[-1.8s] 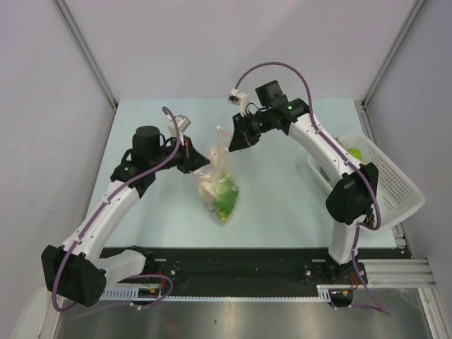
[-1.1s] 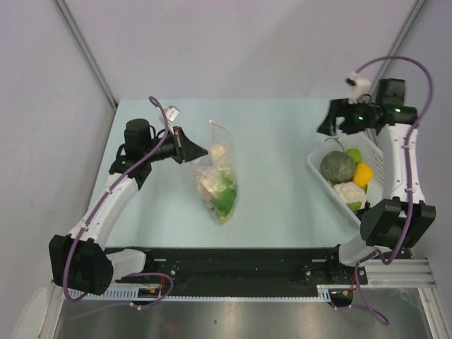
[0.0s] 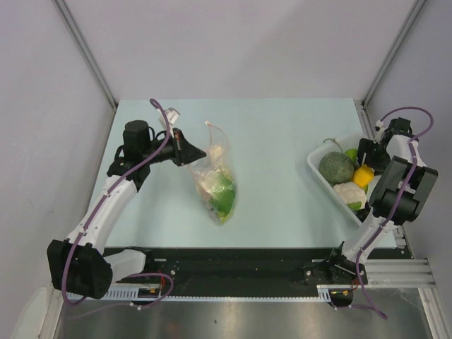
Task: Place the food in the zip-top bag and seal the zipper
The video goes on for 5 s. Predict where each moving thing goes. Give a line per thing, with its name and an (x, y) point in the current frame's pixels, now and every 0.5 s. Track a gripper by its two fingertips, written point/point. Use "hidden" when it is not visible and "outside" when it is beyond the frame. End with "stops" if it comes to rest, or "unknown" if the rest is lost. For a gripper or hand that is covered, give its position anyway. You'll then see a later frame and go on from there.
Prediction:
yellow bell pepper: (363, 176) (361, 167) (314, 128) (232, 126) (223, 135) (230, 158) (231, 175) (229, 173) (228, 169) (225, 167) (223, 165)
green and white leafy cabbage: (218, 194) (218, 194) (218, 195) (219, 196) (218, 197) (214, 196) (213, 196) (211, 194) (210, 192) stops
white garlic bulb: (216, 153) (216, 153) (217, 153) (223, 155) (234, 159) hidden (230, 156) (228, 154) (226, 152) (224, 152) (222, 151)
robot's left gripper: (206, 153)/(206, 153) (206, 153)/(206, 153) (206, 152)/(206, 152) (209, 148)/(209, 148) (210, 143)/(210, 143) stops
robot's right gripper: (355, 169)/(373, 174) (367, 161)/(380, 165) (298, 117)/(311, 110) (229, 122)/(240, 110) (218, 129)/(232, 121) (221, 145)/(240, 126) (319, 109)/(341, 106) (361, 144)/(379, 156) (359, 151)/(375, 167) (351, 149)/(365, 166) (354, 153)/(362, 163)

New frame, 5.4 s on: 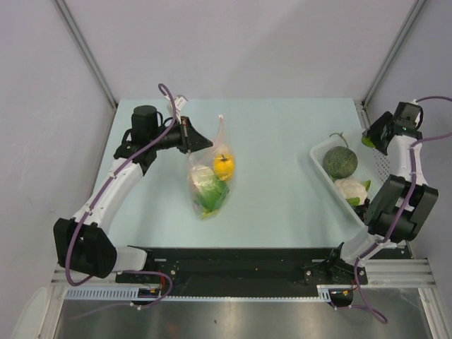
yellow bell pepper: (223, 166) (224, 169) (229, 173) (231, 176) stops
round green fruit: (369, 140) (293, 100) (221, 121) (224, 141) (218, 156) (220, 181) stops
bunch of dark grapes: (364, 211) (364, 211) (364, 211) (364, 211) (364, 211) (364, 211) (364, 211) (364, 211) (364, 211) (368, 207) (371, 183)
green and white leafy cabbage: (208, 190) (209, 192) (210, 197) stops
white garlic bulb: (222, 151) (223, 153) (227, 155) (229, 157) hidden (229, 158) stops
robot's left gripper: (213, 143)/(213, 143) (211, 147)/(211, 147) (207, 149)/(207, 149) (208, 148)/(208, 148) (208, 148)/(208, 148) (208, 149)/(208, 149) stops
robot's right gripper: (365, 136)/(376, 146) (289, 105)/(304, 104) (217, 128)/(228, 117) (222, 151)/(231, 137) (212, 167)/(222, 145) (269, 124)/(289, 108) (359, 174)/(381, 170) (365, 205)/(382, 203) (357, 212)/(370, 211) (376, 206)/(376, 206) (376, 169)/(376, 169)

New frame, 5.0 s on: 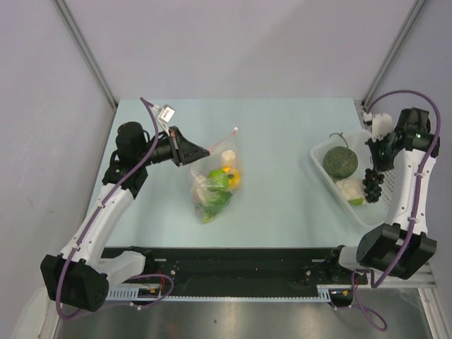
bunch of dark grapes: (373, 185) (292, 117) (241, 134) (221, 142) (225, 149) (223, 159) (221, 167) stops
robot's right gripper: (376, 169)/(376, 169) (300, 96)/(300, 96) (227, 103)/(227, 103) (207, 101)/(207, 101) (206, 123)/(206, 123) (214, 144)/(214, 144) (208, 171)/(208, 171) (212, 179)/(213, 161) (242, 131)/(252, 110) (243, 164)/(247, 153) (220, 166)/(223, 156)

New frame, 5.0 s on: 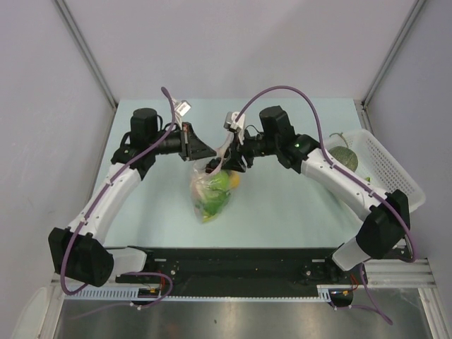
clear zip-top bag: (214, 178) (213, 179) (213, 180) (213, 182) (215, 188) (215, 190) (216, 188) (217, 187) (218, 186) (220, 186) (223, 184)
yellow bell pepper: (230, 178) (228, 178) (227, 177) (226, 178) (230, 186) (232, 190) (230, 193) (228, 197) (227, 200) (228, 199) (230, 197)
round green fruit: (220, 180) (219, 179) (219, 178) (218, 181) (216, 193) (215, 197) (210, 193) (206, 194) (204, 195) (206, 192) (209, 187)
bunch of dark grapes: (218, 166) (217, 166) (217, 166) (218, 168) (222, 177) (224, 180) (223, 178) (223, 181) (222, 184) (224, 182) (226, 178)
robot's left gripper: (216, 153)/(216, 153) (218, 156)/(220, 157) (220, 157)/(220, 157) (218, 160)/(218, 160) (214, 177)/(214, 177) (211, 182)/(211, 182) (209, 174)/(209, 174) (220, 148)/(224, 163) (239, 154)/(242, 167) (240, 162)/(240, 162) (216, 164)/(216, 164)
robot's right gripper: (221, 166)/(223, 156) (217, 164)/(219, 155) (217, 164)/(220, 156) (234, 155)/(242, 137) (245, 163)/(248, 139) (234, 167)/(233, 156) (236, 161)/(236, 161) (235, 164)/(235, 164) (235, 166)/(235, 166) (237, 166)/(237, 166) (244, 160)/(244, 160)

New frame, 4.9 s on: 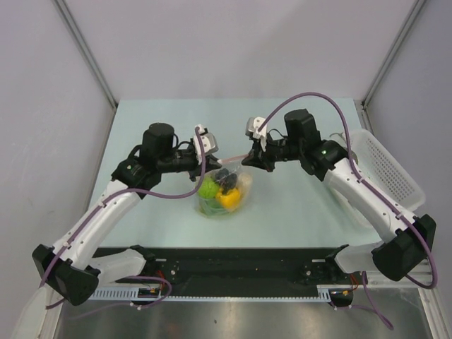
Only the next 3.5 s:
clear zip-top bag: (222, 185) (226, 181) (229, 175) (224, 131) (222, 165) (225, 174) (227, 177) (227, 177)
yellow bell pepper: (229, 198) (234, 194) (239, 187) (233, 142) (224, 167) (225, 176) stops
round green fruit: (208, 188) (214, 183) (219, 175) (216, 132) (215, 178) (220, 188) (222, 191) (222, 191)
bunch of dark grapes: (225, 179) (231, 174) (236, 167) (233, 126) (232, 168) (236, 177) (237, 180) (237, 180)
green and white leafy cabbage: (213, 200) (218, 198) (224, 195) (216, 143) (215, 154) (217, 156) stops
white garlic bulb: (244, 181) (251, 177) (256, 169) (250, 127) (244, 170) (247, 178) (249, 181) (249, 182)
robot's left gripper: (220, 164)/(220, 164) (188, 165)/(188, 165) (179, 165)/(179, 165) (182, 117)/(182, 117) (188, 173)/(188, 173) (190, 204)/(192, 208) (185, 168)/(194, 191) (167, 123)/(185, 129)
robot's right gripper: (243, 162)/(243, 162) (251, 154)/(251, 154) (256, 149)/(256, 149) (256, 109)/(256, 109) (247, 167)/(247, 167) (250, 212)/(250, 201) (259, 187)/(267, 164) (277, 133)/(295, 122)

